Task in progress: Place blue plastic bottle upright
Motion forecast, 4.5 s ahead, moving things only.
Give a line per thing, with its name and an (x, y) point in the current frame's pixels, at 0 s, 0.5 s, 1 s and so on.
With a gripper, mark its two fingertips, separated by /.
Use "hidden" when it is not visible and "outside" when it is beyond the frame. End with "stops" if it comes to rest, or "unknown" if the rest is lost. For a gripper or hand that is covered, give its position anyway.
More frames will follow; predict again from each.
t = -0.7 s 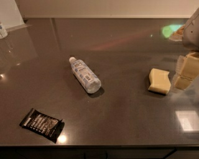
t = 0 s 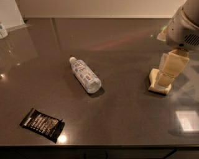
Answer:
clear plastic bottle with blue and white label: (86, 76) (86, 76) (86, 76) (86, 76) (86, 76) (86, 76) (88, 74) (91, 71) (93, 62) (93, 56)
robot gripper with yellow fingers: (158, 89)/(158, 39) (126, 85)/(133, 41) (94, 81)/(109, 44) (80, 79)/(109, 52) (73, 81)/(109, 57) (73, 82)/(106, 62) (79, 79)/(101, 66) (85, 74)/(99, 66) (87, 65)/(101, 57) (88, 58)/(103, 50)

